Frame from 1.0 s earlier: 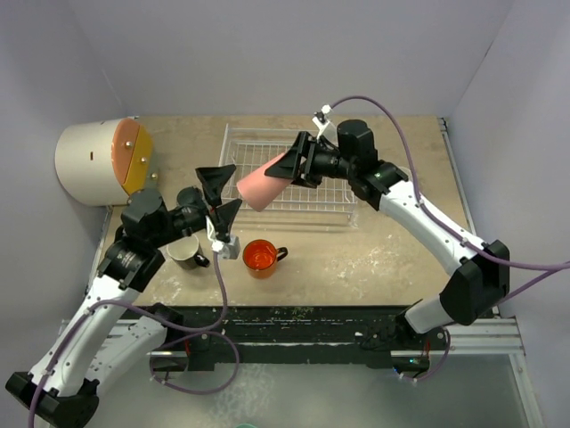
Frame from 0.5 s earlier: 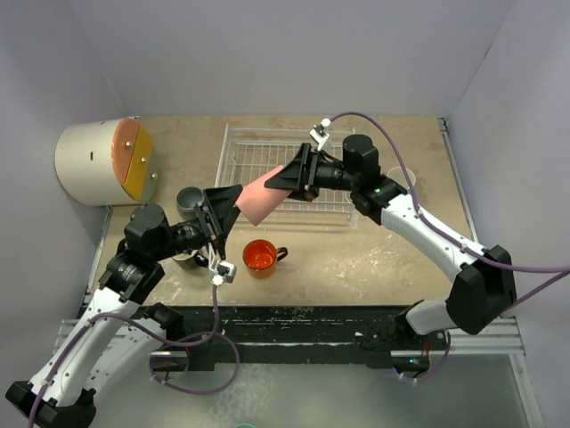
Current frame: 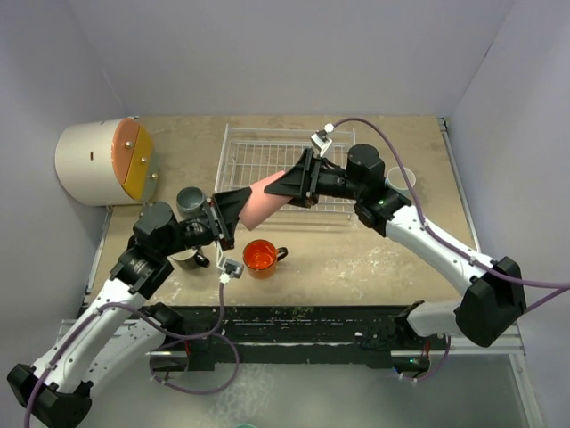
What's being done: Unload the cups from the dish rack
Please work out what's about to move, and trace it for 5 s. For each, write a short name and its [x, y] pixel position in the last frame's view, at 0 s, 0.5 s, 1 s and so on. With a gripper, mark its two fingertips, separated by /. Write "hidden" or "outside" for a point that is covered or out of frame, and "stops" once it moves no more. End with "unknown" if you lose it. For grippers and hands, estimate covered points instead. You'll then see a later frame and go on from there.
pink cup: [265, 200] [282, 212] [307, 241] [304, 263] [306, 258] stops
robot's left gripper: [253, 193]/[253, 196] [274, 201]/[274, 202] [309, 220]/[308, 222] [302, 254]/[301, 255] [302, 250]/[301, 251] [305, 230]/[301, 252] [309, 201]/[305, 233] [181, 149]/[212, 174] [176, 208]/[205, 222] [182, 212]/[211, 226] [178, 221]/[208, 231]
robot's right gripper: [266, 189]/[272, 197] [317, 152]/[334, 164] [369, 139]/[398, 151] [387, 159]/[419, 172] [384, 173]/[416, 186] [382, 175]/[415, 188] [385, 175]/[417, 188] [408, 188]/[442, 202] [417, 203]/[449, 221] stops

